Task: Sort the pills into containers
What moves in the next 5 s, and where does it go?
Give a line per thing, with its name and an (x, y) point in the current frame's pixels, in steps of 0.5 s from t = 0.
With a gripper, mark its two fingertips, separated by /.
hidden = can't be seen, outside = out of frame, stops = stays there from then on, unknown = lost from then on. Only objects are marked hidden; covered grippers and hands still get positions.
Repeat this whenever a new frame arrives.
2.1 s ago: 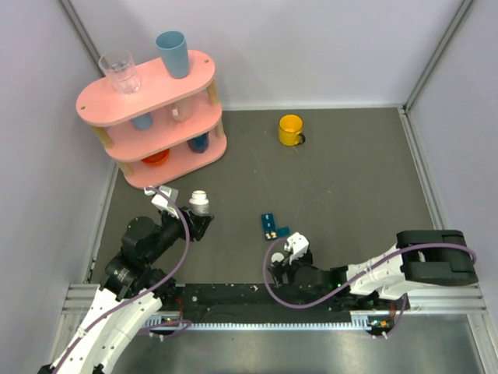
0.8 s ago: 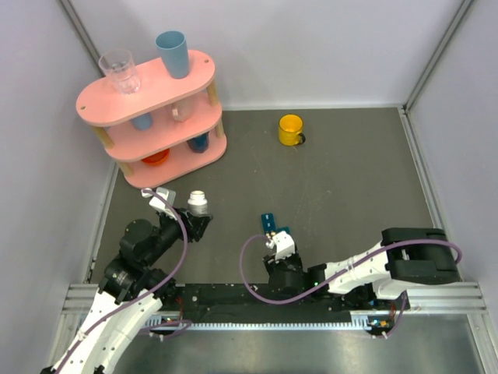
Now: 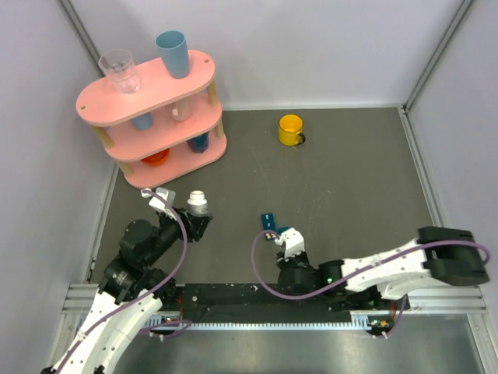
white pill bottle: (198, 203) (219, 209) (222, 221) (247, 238) (249, 238) (250, 237) (250, 238) (251, 237) (251, 237) (250, 237) (249, 241)
white bottle cap: hidden (287, 210) (276, 218) (265, 223) (263, 224) (262, 224) (259, 230) (261, 229) (261, 228) (261, 227) (259, 232)
robot's left gripper: (198, 211)/(211, 215) (223, 213)/(231, 224) (235, 221)/(233, 240) (260, 239)/(253, 259) (265, 234)/(258, 254) (264, 234)/(258, 255) (264, 236)/(257, 256) (263, 237)/(257, 257) (263, 237)/(257, 257) (262, 237)/(257, 256) (261, 240)/(254, 260)
robot's right gripper: (280, 261)/(287, 257) (282, 212)/(288, 203) (273, 221)/(276, 208) (262, 227)/(264, 213) (258, 232)/(260, 218) (259, 227)/(260, 214) (256, 234)/(257, 220) (258, 232)/(260, 219) (258, 231)/(259, 218) (258, 228)/(260, 215) (256, 236)/(257, 224)

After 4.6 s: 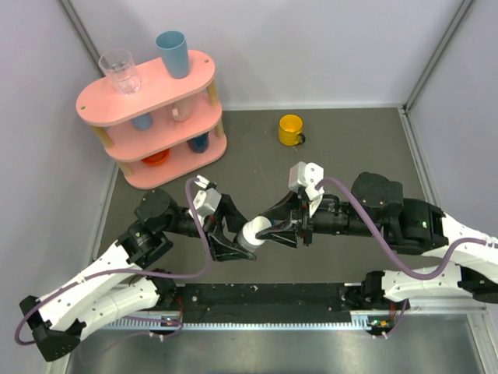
white pill bottle: (250, 237) (248, 242) (249, 233) (246, 212) (244, 197) (242, 189) (240, 184) (240, 181) (244, 193) (251, 228) (249, 242)
white bottle cap: (261, 227) (258, 234) (257, 224) (252, 202) (248, 186) (246, 177) (244, 171) (240, 169) (242, 183) (251, 217) (249, 232)
robot's left gripper: (262, 237)/(256, 257) (260, 241)/(254, 261) (260, 230)/(257, 250) (256, 207)/(260, 225) (246, 187)/(256, 203) (244, 182)/(256, 197) (244, 175)/(256, 189) (243, 170)/(255, 184) (252, 183)/(260, 201) (267, 228)/(261, 249) (266, 243)/(254, 264)
robot's right gripper: (257, 229)/(259, 216) (255, 239)/(256, 226) (253, 230)/(255, 218) (244, 206)/(250, 196) (242, 186)/(250, 179) (242, 179)/(251, 173) (239, 186)/(255, 176) (248, 187)/(266, 173) (281, 214)/(290, 184) (286, 233)/(285, 199) (263, 240)/(260, 208)

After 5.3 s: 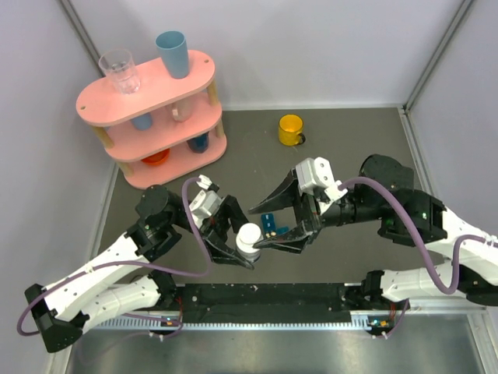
white pill bottle: (248, 244) (248, 244) (248, 245) (248, 245) (248, 242) (247, 235) (247, 228) (248, 234) (247, 243) (246, 247) (245, 250)
white bottle cap: (249, 234) (249, 234) (249, 235) (248, 235) (248, 232) (248, 225) (248, 218) (248, 224) (247, 233) (245, 238) (244, 241)
robot's left gripper: (265, 246)/(254, 266) (265, 246)/(254, 266) (265, 247)/(253, 267) (265, 247)/(253, 268) (264, 242)/(254, 263) (264, 232)/(257, 254) (264, 224)/(259, 246) (265, 233)/(258, 254) (264, 243)/(254, 264) (263, 248)/(251, 269) (262, 250)/(249, 272)
robot's right gripper: (253, 243)/(248, 213) (246, 247)/(241, 221) (242, 247)/(238, 222) (241, 243)/(238, 227) (240, 240)/(238, 224) (238, 229)/(238, 213) (237, 219)/(239, 204) (238, 229)/(239, 214) (239, 243)/(237, 226) (238, 249)/(234, 232) (237, 252)/(233, 236)

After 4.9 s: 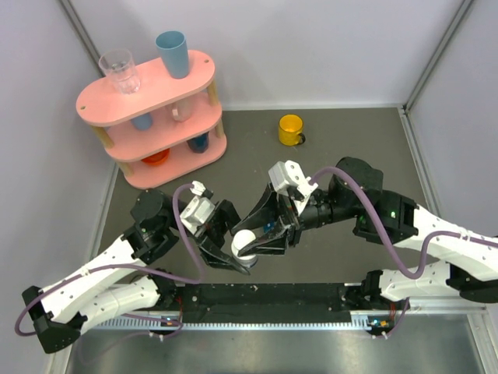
white pill bottle: (245, 249) (242, 256) (243, 257) (243, 255) (243, 249) (242, 254) (240, 261) (241, 265) (247, 263) (250, 202) (245, 191)
white bottle cap: (244, 241) (241, 248) (242, 249) (243, 248) (243, 241) (243, 247) (243, 254) (245, 261) (251, 261) hidden hidden
robot's left gripper: (262, 249)/(250, 271) (260, 257)/(245, 277) (262, 257)/(246, 278) (262, 257)/(247, 278) (261, 245)/(250, 268) (262, 254)/(247, 276) (261, 264)/(243, 284) (260, 267)/(241, 288) (263, 266)/(246, 286) (260, 199)/(265, 217) (244, 184)/(255, 198)
robot's right gripper: (238, 251)/(233, 235) (236, 261)/(229, 244) (237, 261)/(230, 245) (237, 261)/(230, 244) (236, 247)/(231, 230) (238, 258)/(231, 241) (240, 270)/(230, 253) (245, 278)/(232, 263) (244, 252)/(236, 235) (223, 174)/(239, 156) (230, 163)/(252, 149)

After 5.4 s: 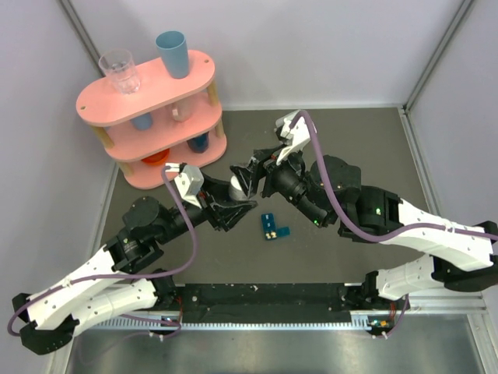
white pill bottle: (240, 187) (240, 186) (240, 185) (237, 192) (236, 208) (239, 223) (240, 223) (239, 223) (239, 225) (237, 223) (235, 217)
white bottle cap: hidden (244, 172) (243, 171) (240, 178) (240, 195) (243, 211) (240, 211) (241, 211) (243, 213) (241, 211) (238, 205)
robot's left gripper: (247, 186)/(256, 201) (246, 186)/(256, 201) (245, 185)/(255, 200) (244, 186)/(254, 201) (250, 207)/(253, 227) (255, 220)/(253, 243) (256, 220)/(255, 243) (253, 221)/(252, 244) (254, 220)/(253, 243) (254, 219)/(253, 242) (250, 212)/(251, 233)
robot's right gripper: (232, 164)/(254, 151) (232, 168)/(252, 157) (234, 170)/(250, 160) (234, 171)/(245, 164) (232, 199)/(238, 186) (238, 217)/(240, 201) (233, 216)/(236, 201) (236, 213)/(239, 198) (236, 218)/(239, 203) (235, 218)/(238, 203) (231, 210)/(235, 196)

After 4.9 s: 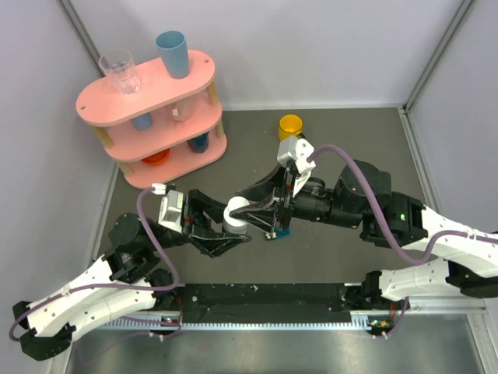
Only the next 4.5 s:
white pill bottle: (235, 218) (233, 207) (227, 195) (223, 190) (222, 190) (222, 189) (219, 188) (225, 202) (230, 224) (234, 248)
white bottle cap: (238, 206) (234, 194) (229, 181) (225, 176) hidden (223, 177) (218, 176) (224, 190) (231, 215) (235, 242)
robot's left gripper: (250, 213)/(251, 234) (245, 201)/(250, 220) (235, 191)/(245, 206) (230, 187)/(242, 200) (230, 185)/(241, 199) (232, 187)/(242, 202) (228, 183)/(238, 200) (233, 192)/(241, 210) (253, 238)/(247, 262) (253, 247)/(244, 271)
robot's right gripper: (231, 211)/(235, 197) (225, 196)/(232, 184) (222, 180)/(232, 171) (219, 172)/(232, 166) (214, 174)/(234, 163) (214, 180)/(238, 163) (222, 189)/(243, 163) (246, 208)/(259, 174) (267, 249)/(261, 212) (246, 257)/(239, 225)

